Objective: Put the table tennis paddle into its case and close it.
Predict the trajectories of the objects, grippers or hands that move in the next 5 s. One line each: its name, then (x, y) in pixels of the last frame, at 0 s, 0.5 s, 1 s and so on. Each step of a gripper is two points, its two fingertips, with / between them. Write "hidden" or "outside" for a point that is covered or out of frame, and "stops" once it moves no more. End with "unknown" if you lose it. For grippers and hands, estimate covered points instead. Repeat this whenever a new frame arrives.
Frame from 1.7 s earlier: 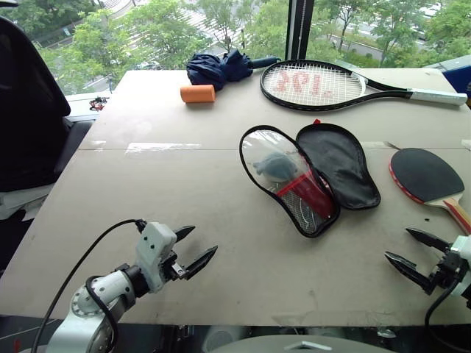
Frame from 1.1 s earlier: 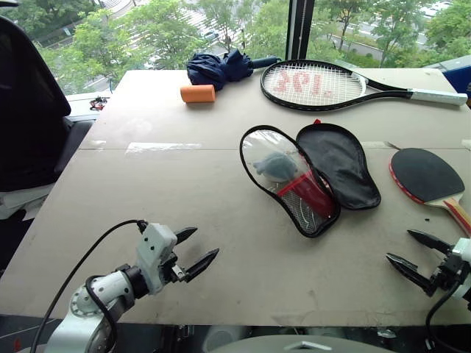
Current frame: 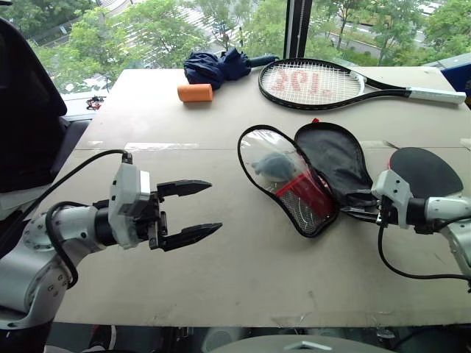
black and red paddle case: (309, 175) (296, 197) (298, 206) (305, 204) stops
table tennis paddle: (432, 183) (432, 183) (432, 183) (432, 183) (428, 181) (422, 183) (400, 182) (355, 177) (330, 175) (330, 178) (331, 180)
blue plush zipper charm: (277, 167) (266, 174) stops
left gripper: (213, 185)/(223, 224) (214, 180)/(224, 220) (218, 178)/(228, 218) (228, 174)/(235, 217) (233, 172)/(238, 214) (235, 168)/(239, 210) (235, 163)/(239, 206) (231, 159)/(236, 200) (228, 160)/(234, 199) (225, 175)/(232, 210) (223, 190)/(230, 222)
right gripper: (345, 194)/(339, 210) (333, 226)/(330, 236) (337, 239)/(336, 248) (412, 200)/(393, 222) (462, 202)/(437, 219) (459, 210)/(445, 220) (430, 212)/(425, 219) (380, 209)/(374, 215) (356, 205)/(349, 214) (378, 198)/(367, 215) (400, 192)/(386, 216)

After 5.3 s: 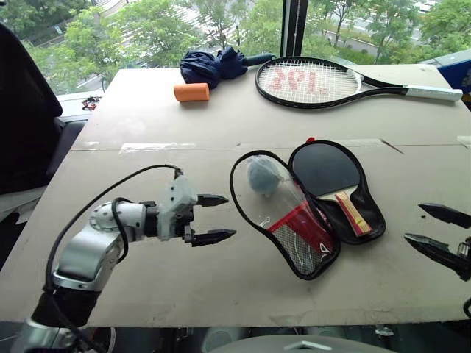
black and red paddle case: (305, 204) (326, 199) (339, 190) (339, 190) (335, 194) (324, 201) (313, 209) (311, 210) stops
table tennis paddle: (331, 181) (339, 182) (336, 181) (336, 181) (333, 184) (322, 191) (312, 197) (310, 199) stops
blue plush zipper charm: (263, 176) (268, 177) (265, 176) (266, 176) (264, 175) (259, 174) (253, 173) (252, 173) (252, 173) (253, 174) (255, 140)
left gripper: (229, 200)/(236, 232) (290, 187)/(297, 209) (315, 119)/(330, 148) (258, 143)/(263, 180) (231, 161)/(231, 203) (232, 160)/(233, 201) (233, 158)/(234, 199) (226, 159)/(232, 190) (241, 154)/(246, 181) (252, 168)/(249, 179) (263, 135)/(261, 146)
right gripper: (418, 204)/(404, 235) (439, 216)/(426, 248) (442, 204)/(425, 232) (384, 186)/(365, 201) (370, 193)/(356, 200) (355, 205)/(346, 210) (341, 217)/(336, 220) (331, 195)/(320, 214) (319, 188)/(301, 211) (316, 188)/(297, 210) (314, 192)/(295, 215)

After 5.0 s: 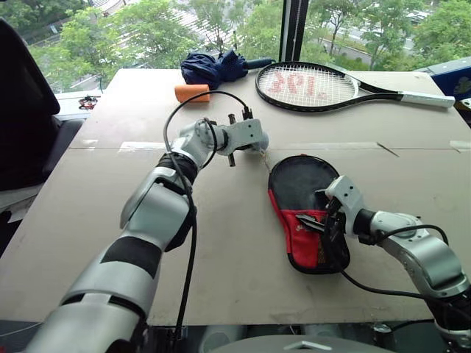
black and red paddle case: (308, 211) (310, 213) (316, 214) (321, 215) stops
table tennis paddle: (308, 199) (309, 201) (317, 202) (323, 203) stops
blue plush zipper charm: (255, 140) (296, 121) (333, 126) (346, 126) (342, 119) (335, 117) (368, 156) stops
left gripper: (263, 135)/(261, 146) (303, 120)/(302, 132) (339, 126)/(337, 137) (346, 125)/(347, 136) (339, 116)/(342, 128) (339, 113)/(341, 124) (386, 82)/(366, 115) (352, 120)/(346, 152) (324, 165)/(322, 193) (338, 181)/(338, 206) (344, 183)/(347, 208)
right gripper: (314, 192)/(295, 215) (314, 194)/(295, 219) (313, 195)/(294, 220) (313, 194)/(294, 220) (313, 194)/(293, 220) (312, 194)/(293, 220) (312, 194)/(292, 220) (338, 177)/(318, 202) (375, 149)/(349, 172) (373, 147)/(354, 158) (374, 151)/(366, 157)

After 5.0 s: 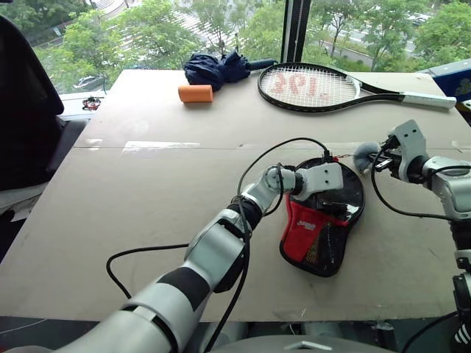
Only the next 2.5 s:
blue plush zipper charm: (369, 157) (401, 178) (402, 242) (380, 282) (385, 256) (390, 229)
left gripper: (344, 183)/(347, 208) (349, 183)/(351, 208) (348, 183)/(351, 208) (335, 177)/(340, 202) (304, 164)/(313, 189) (273, 152)/(286, 177)
right gripper: (374, 151)/(366, 157) (405, 173)/(399, 177) (405, 238)/(399, 243) (385, 276)/(376, 284) (395, 243)/(381, 258) (405, 209)/(385, 232)

